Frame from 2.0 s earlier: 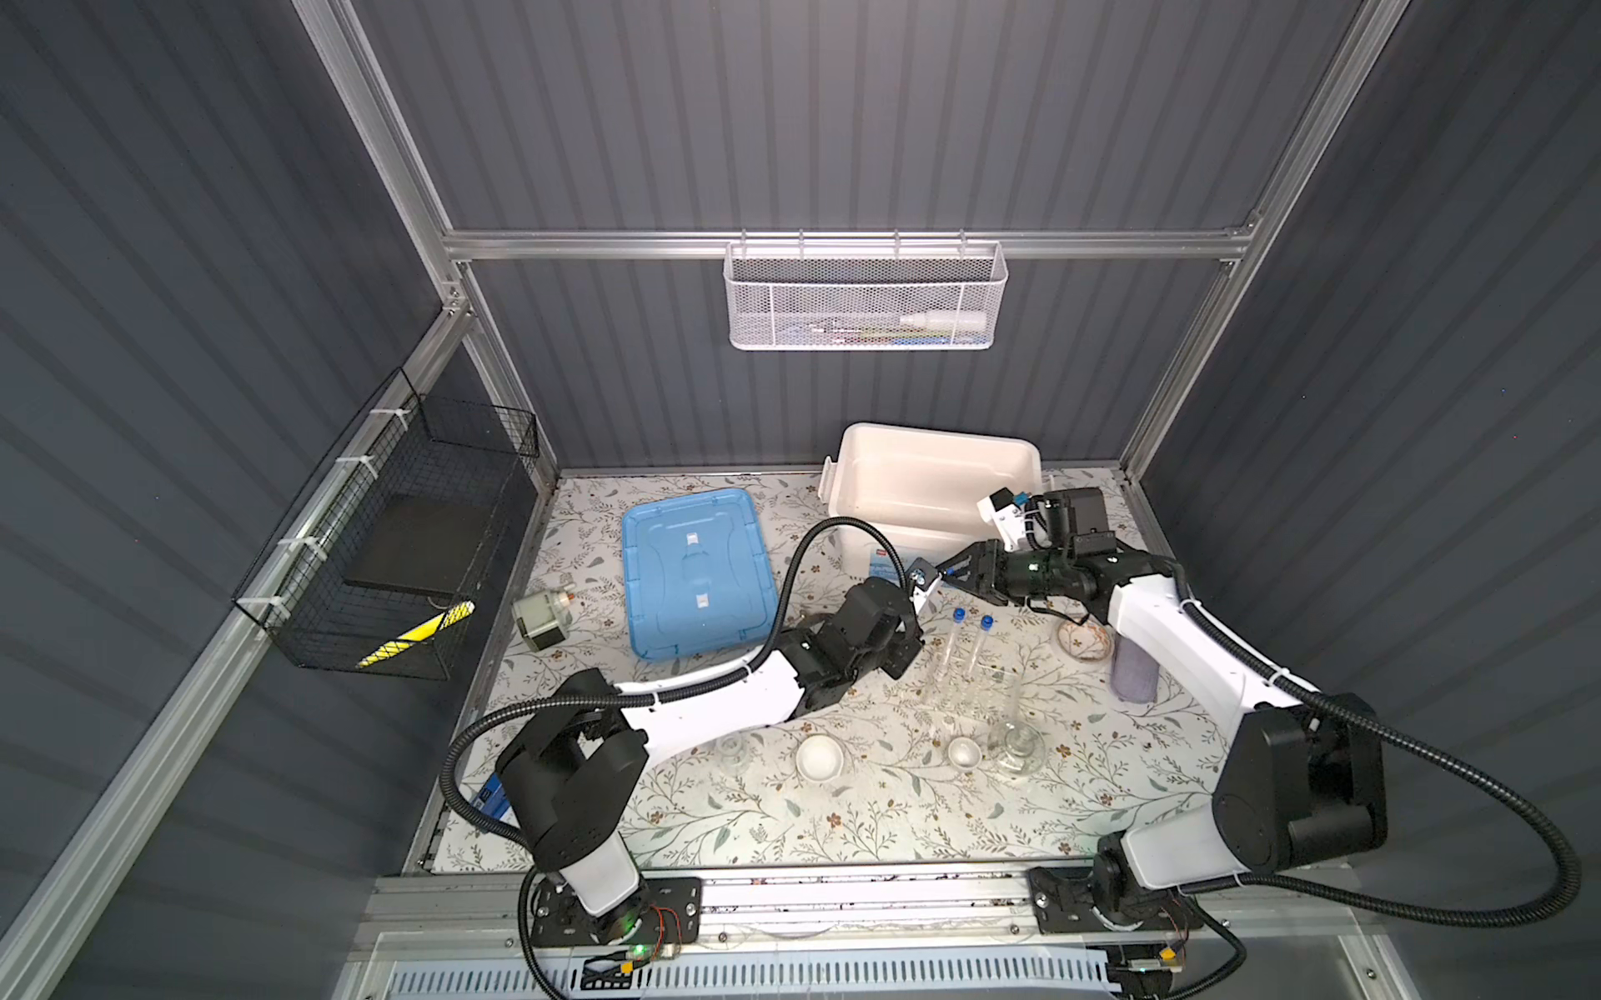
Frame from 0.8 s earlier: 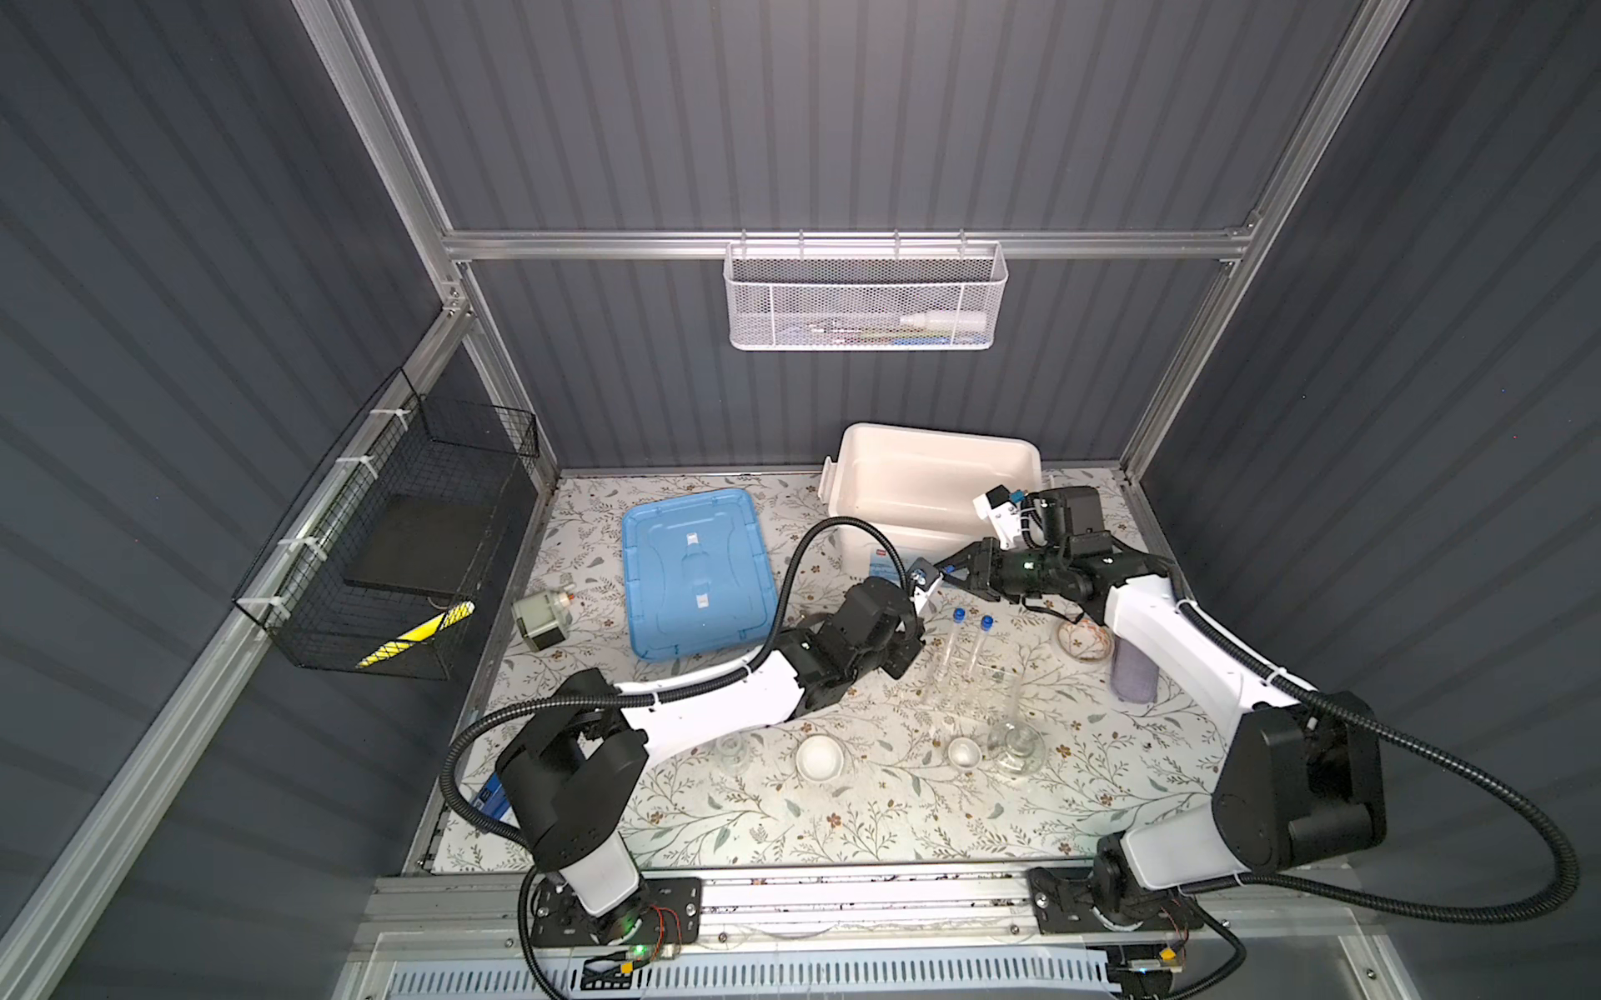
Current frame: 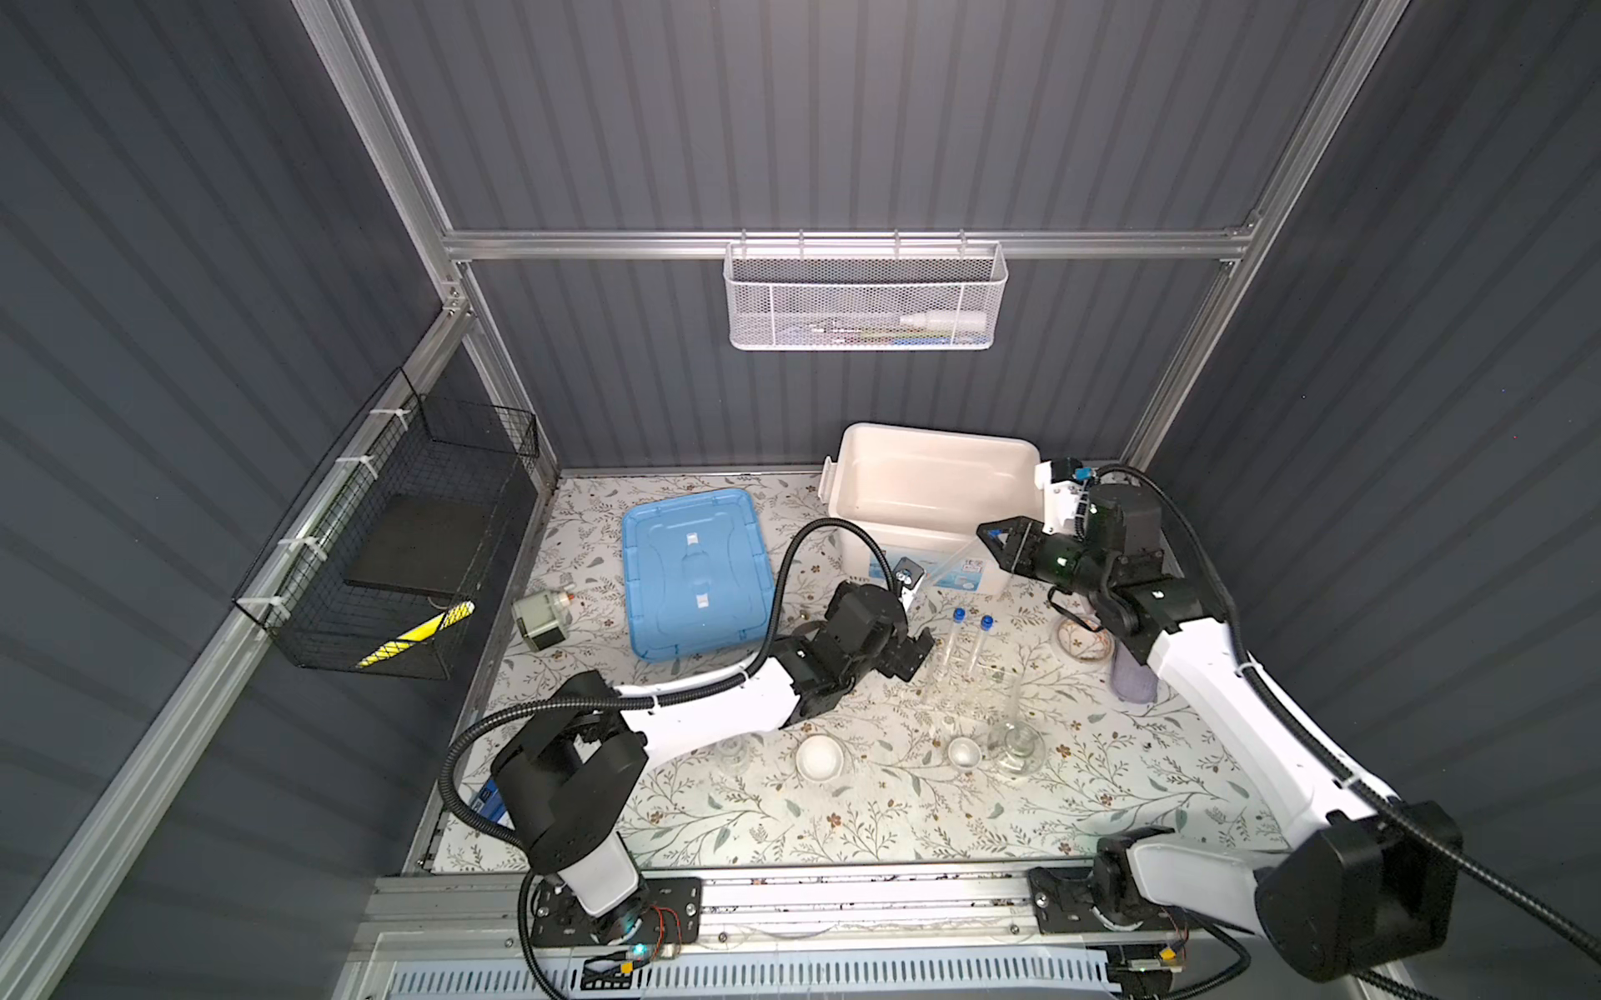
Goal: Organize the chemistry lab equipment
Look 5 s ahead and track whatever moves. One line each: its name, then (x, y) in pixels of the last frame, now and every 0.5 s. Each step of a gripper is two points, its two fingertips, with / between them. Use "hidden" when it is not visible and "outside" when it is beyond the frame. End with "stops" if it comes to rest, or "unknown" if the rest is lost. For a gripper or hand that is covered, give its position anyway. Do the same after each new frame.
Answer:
blue-capped test tube: (976, 555) (1025, 590) (1025, 629) (1021, 656) (1016, 657) (1013, 660) stops
left gripper: (918, 625)/(936, 642) (913, 623)/(931, 640) (910, 625)/(928, 643) (908, 627)/(926, 645) (908, 627)/(926, 645) (908, 627)/(926, 645) (908, 627)/(926, 645) (908, 627)/(926, 645) (908, 627)/(926, 645) (908, 627)/(926, 645) (918, 649)/(918, 677)
right gripper: (976, 527)/(981, 537) (1030, 570)/(1032, 587) (1029, 608)/(1031, 625) (1023, 632)/(1026, 650) (1016, 632)/(1019, 650) (1013, 635)/(1016, 652) (1011, 637)/(1013, 655) stops

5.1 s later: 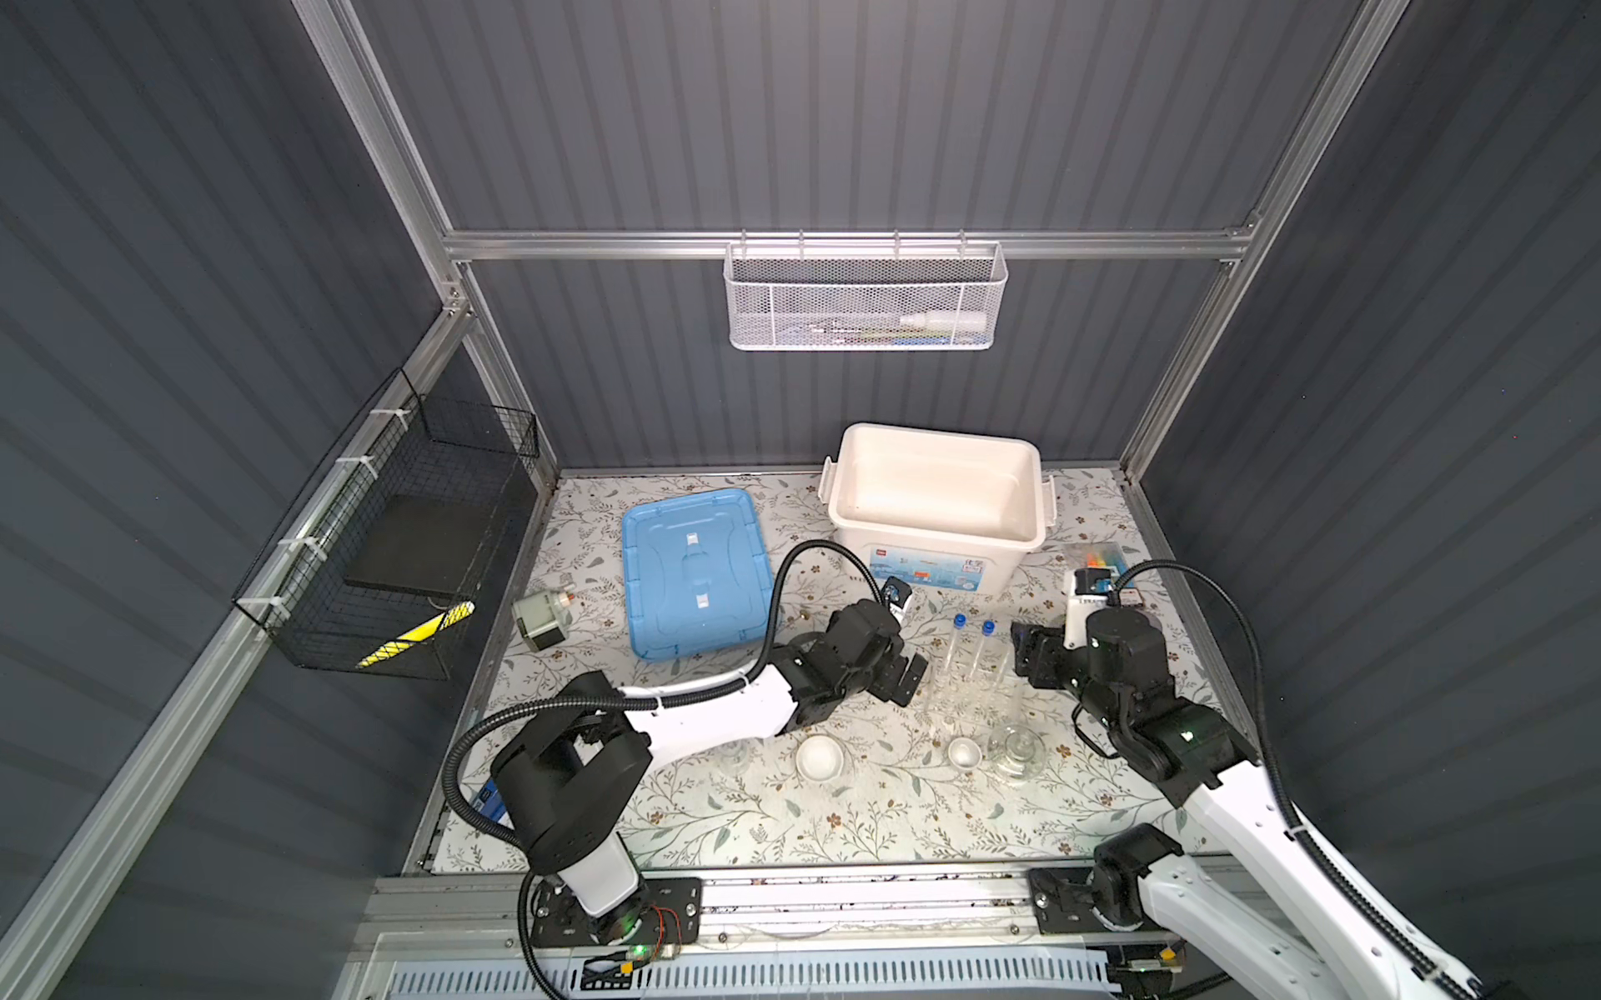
blue-capped test tube: (1006, 665) (1006, 665) (1006, 665) (1006, 665) (1006, 665) (994, 657) (982, 644) stops
blue-capped test tube: (951, 652) (951, 652) (951, 652) (951, 652) (951, 652) (941, 644) (930, 632) stops
blue-capped test tube: (978, 657) (978, 657) (978, 657) (978, 657) (978, 657) (966, 649) (955, 639) stops
left gripper: (921, 655)/(916, 685) (934, 677)/(924, 707) (940, 688)/(930, 718) (943, 692)/(933, 722) (945, 688)/(935, 718) (940, 675)/(932, 704) (928, 659)/(920, 687) (926, 655)/(918, 682) (915, 647)/(908, 680) (888, 630)/(881, 670) (878, 628)/(870, 670)
right gripper: (1013, 627)/(1018, 667) (1039, 655)/(1043, 690) (1036, 678)/(1043, 707) (1016, 692)/(1031, 715) (1007, 695)/(1022, 715) (998, 681)/(1013, 701) (990, 668)/(1003, 688) (986, 657)/(1001, 677) (1009, 646)/(1019, 672) (1038, 675)/(1036, 705) (1024, 708)/(1020, 736)

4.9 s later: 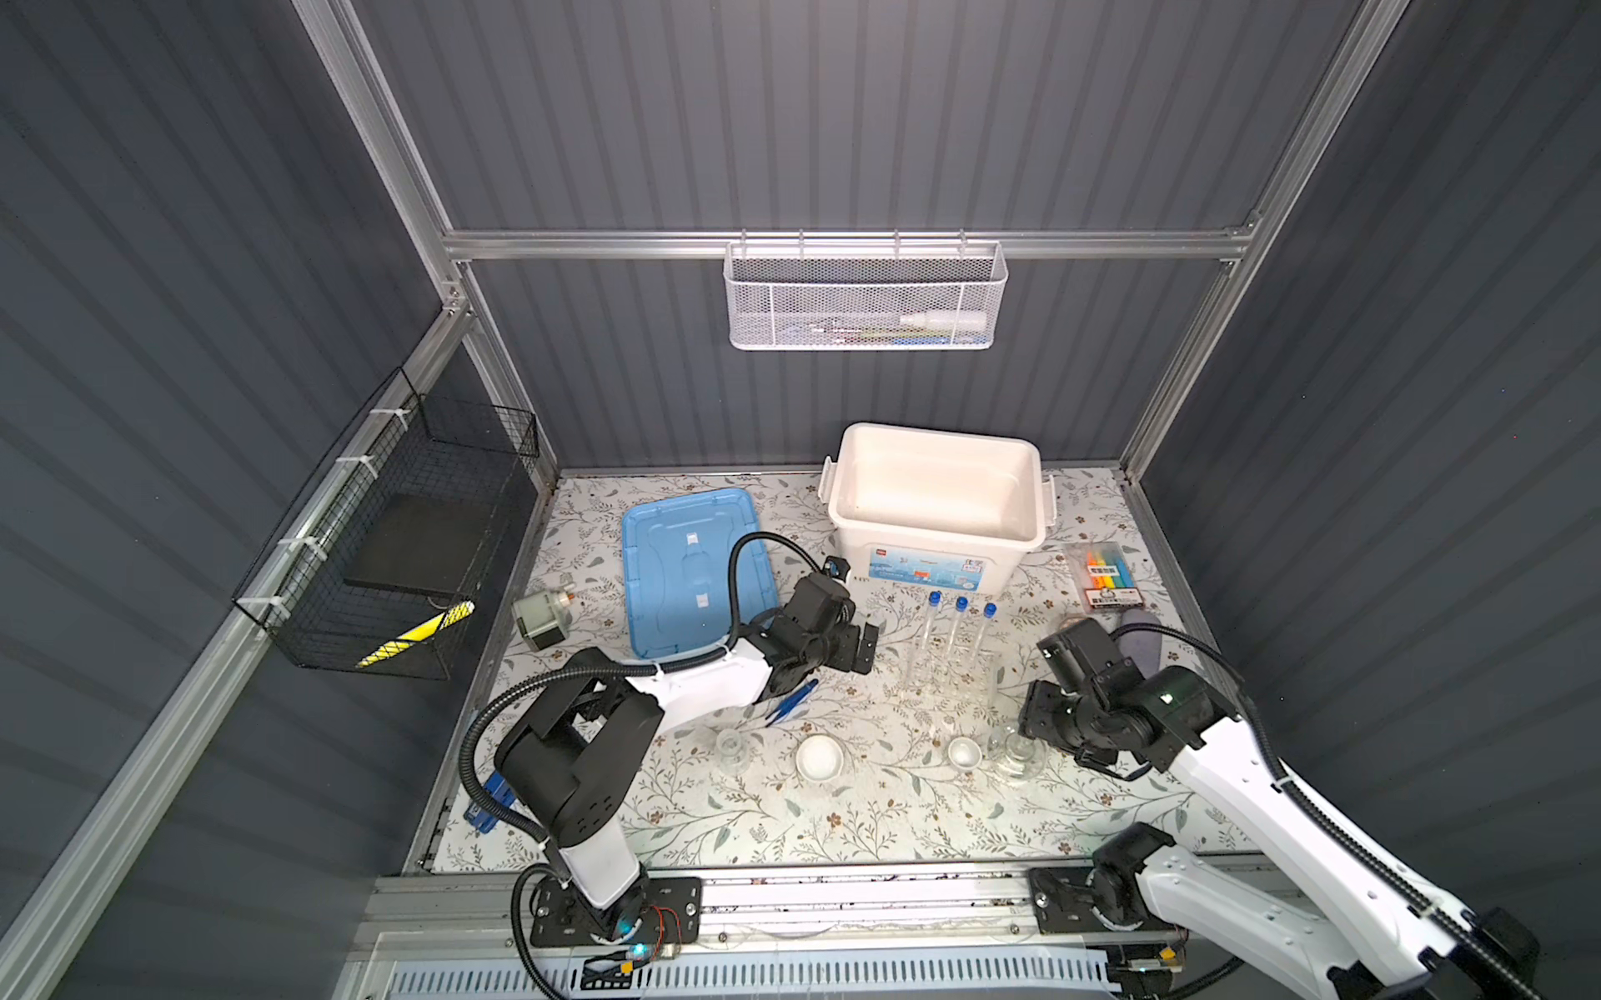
clear glass flask: (1013, 745) (1013, 745) (1013, 745) (1014, 745) (1028, 747) (1065, 705) (1082, 633) (1067, 528) (1015, 470) (972, 472) (948, 487)
left gripper: (878, 627)/(870, 670) (876, 629)/(869, 672) (875, 630)/(866, 675) (873, 630)/(866, 675) (873, 629)/(865, 674) (869, 618)/(860, 663) (852, 582)/(847, 627) (833, 533)/(831, 577) (834, 497)/(832, 537) (852, 496)/(850, 526) (863, 500)/(861, 522)
right gripper: (1026, 707)/(1021, 735) (1017, 714)/(1012, 742) (1010, 720)/(1006, 745) (1006, 723)/(1006, 745) (1016, 723)/(1016, 745) (1052, 683)/(1052, 706) (1075, 615)/(1075, 638) (1065, 511)/(1066, 531) (1023, 457)/(1025, 475) (978, 457)/(982, 475) (951, 471)/(958, 485)

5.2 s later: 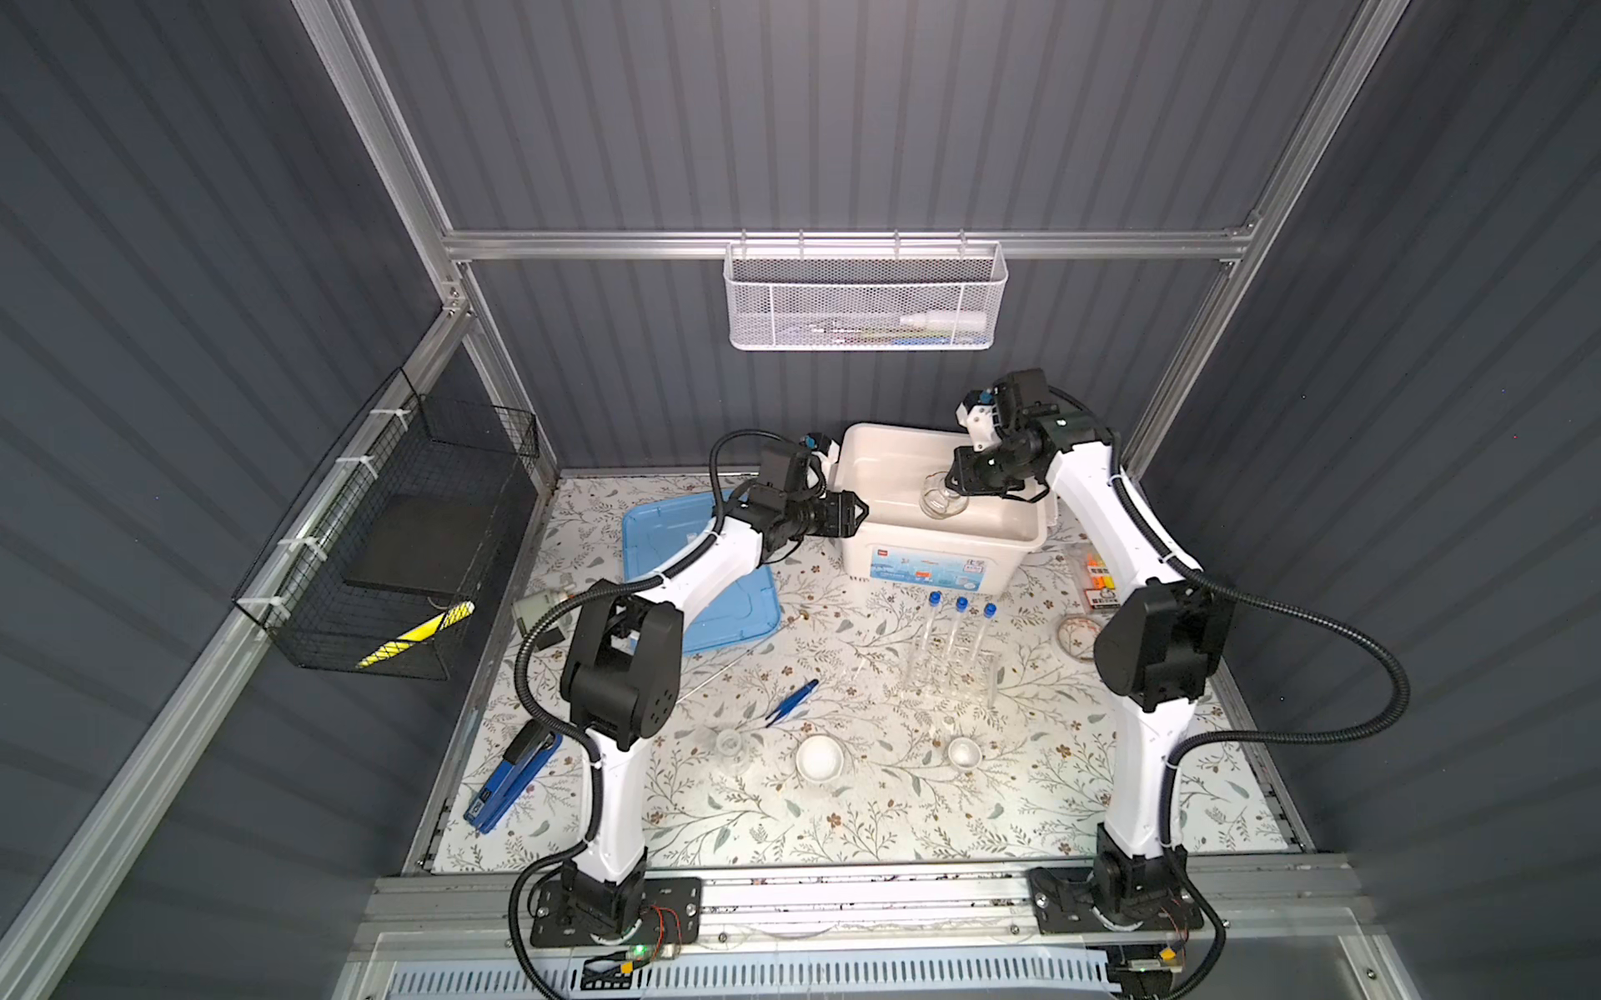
clear glass flask: (943, 495) (928, 510) (914, 519) (904, 524) (897, 529) stops
left gripper: (866, 502)/(863, 522) (880, 517)/(875, 535) (892, 531)/(886, 546) (894, 532)/(887, 552) (882, 526)/(874, 556) (868, 529)/(859, 566) (846, 535)/(840, 577) (818, 551)/(816, 595) (786, 588)/(787, 629) (765, 641)/(765, 672) (776, 695)/(763, 720)
right gripper: (946, 477)/(953, 490) (927, 494)/(936, 505) (909, 506)/(919, 517) (894, 514)/(905, 527) (887, 520)/(900, 532) (884, 526)/(898, 539) (881, 523)/(894, 541) (875, 511)/(882, 535) (872, 503)/(876, 526) (879, 506)/(884, 528) (898, 510)/(903, 532)

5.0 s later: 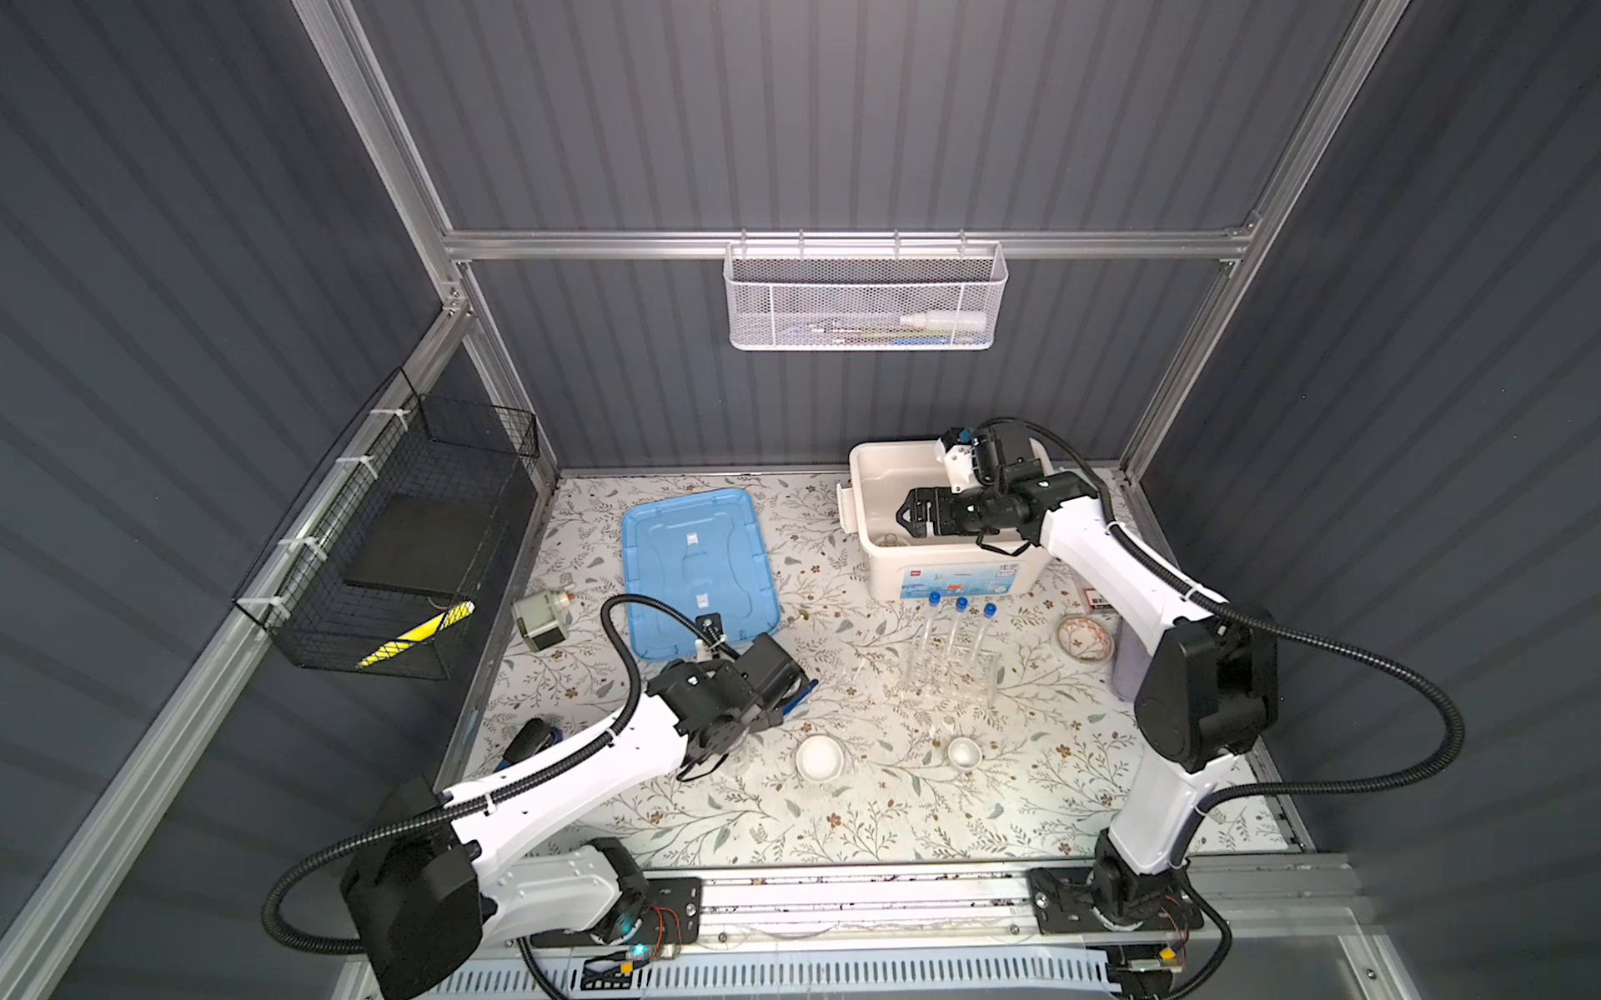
left gripper: (776, 695)/(763, 720) (770, 725)/(749, 751) (760, 732)/(737, 762) (757, 732)/(734, 762) (754, 732)/(731, 760) (753, 732)/(730, 760) (765, 722)/(743, 750) (798, 685)/(779, 713) (822, 602)/(806, 630) (843, 502)/(831, 534) (869, 462)/(864, 497)
right gripper: (898, 510)/(903, 532) (906, 516)/(914, 539) (910, 517)/(918, 540) (911, 517)/(919, 540) (913, 517)/(920, 540) (915, 517)/(923, 540) (920, 517)/(928, 540) (929, 513)/(938, 537) (959, 499)/(969, 526) (1012, 494)/(1020, 520) (1042, 509)/(1048, 530)

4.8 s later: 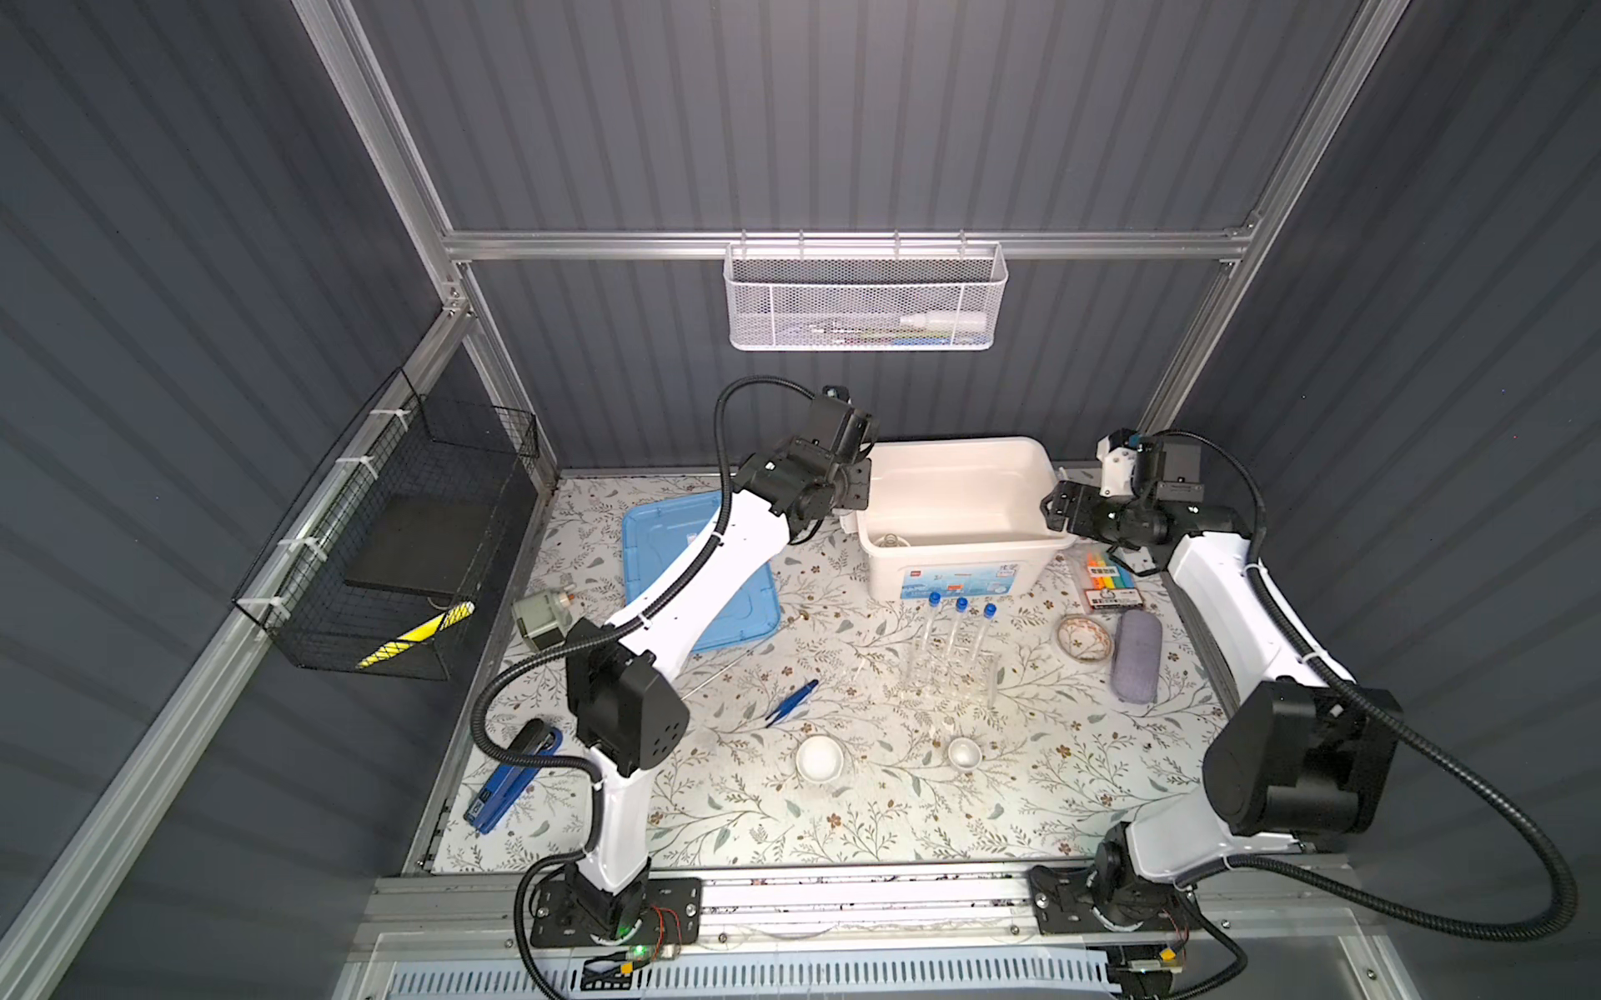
clear glass flask: (893, 532) (893, 532) (879, 535) (865, 537) (856, 540) stops
white plastic bin: (956, 517) (956, 517) (943, 517) (928, 519) (920, 522) stops
small clear beaker: hidden hidden hidden (865, 495) (863, 502) (861, 509) (857, 518) (856, 525) stops
left gripper: (868, 467)/(863, 502) (870, 455)/(865, 488) (878, 461)/(864, 485) (880, 477)/(857, 488) (879, 489)/(855, 496) (878, 500)/(853, 503) (875, 512)/(850, 513) (871, 522)/(847, 520) (870, 529)/(845, 524) stops
right gripper: (1043, 502)/(1048, 525) (1041, 519)/(1048, 537) (1035, 527)/(1043, 543) (1023, 532)/(1033, 549) (1015, 538)/(1025, 553) (1007, 544)/(1017, 557) stops

